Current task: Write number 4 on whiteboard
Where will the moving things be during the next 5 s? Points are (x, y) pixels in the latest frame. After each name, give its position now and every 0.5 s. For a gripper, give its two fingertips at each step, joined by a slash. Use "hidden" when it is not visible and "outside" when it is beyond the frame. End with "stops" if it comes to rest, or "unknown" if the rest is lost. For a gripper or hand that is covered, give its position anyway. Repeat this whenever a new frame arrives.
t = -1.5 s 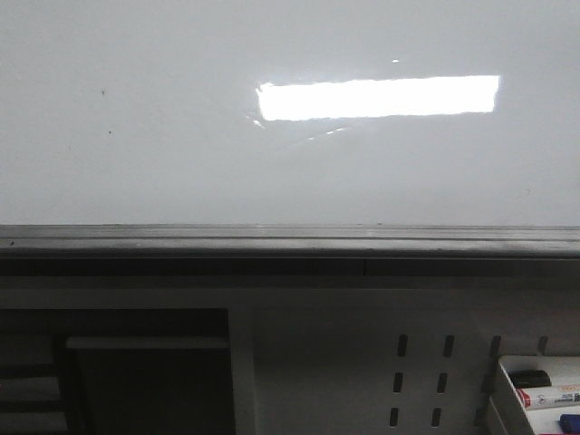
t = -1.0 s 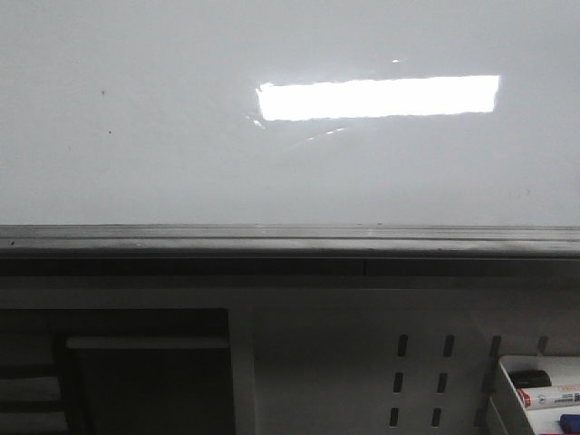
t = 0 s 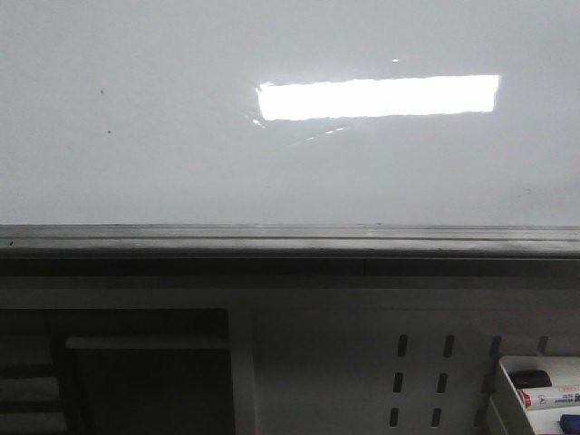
tape-wrapped black marker: hidden hidden hidden hidden hidden hidden hidden hidden hidden (38, 20) (153, 33)
robot's left gripper: outside outside outside outside outside outside outside outside outside outside (137, 21)/(136, 27)

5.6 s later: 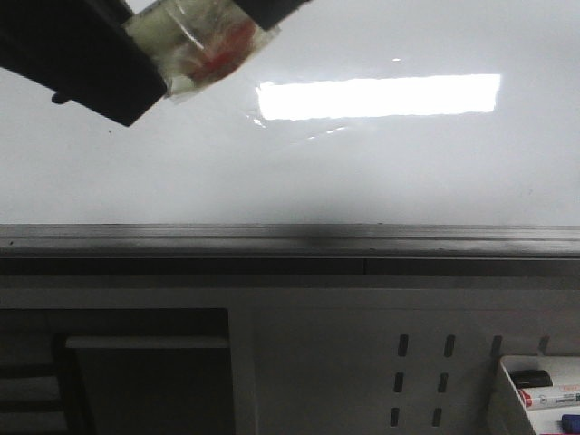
tape-wrapped black marker: (195, 40) (196, 38) (317, 9) (445, 12) (387, 12) (297, 32) (317, 92) (354, 84) (328, 77) (259, 32) (288, 0)
robot's left gripper: (174, 35)/(174, 42) (174, 34)/(174, 41) outside outside outside outside outside outside outside outside outside
robot's right gripper: outside outside outside outside outside outside (304, 101)/(314, 102) (384, 9)/(394, 11) (351, 129)/(361, 129) outside outside

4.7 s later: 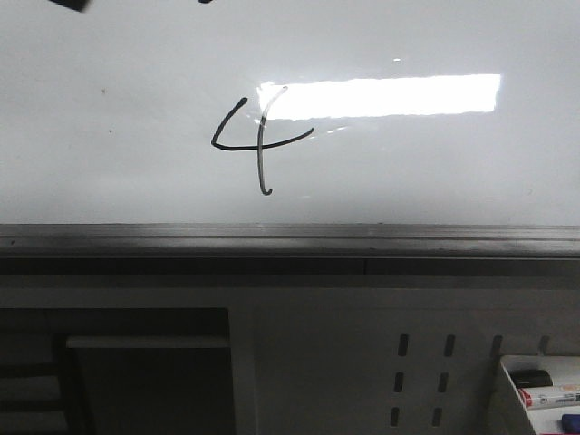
tape-wrapped black marker: (210, 0) (340, 0) (270, 2) (201, 3) (131, 5) hidden (0, 86) stops

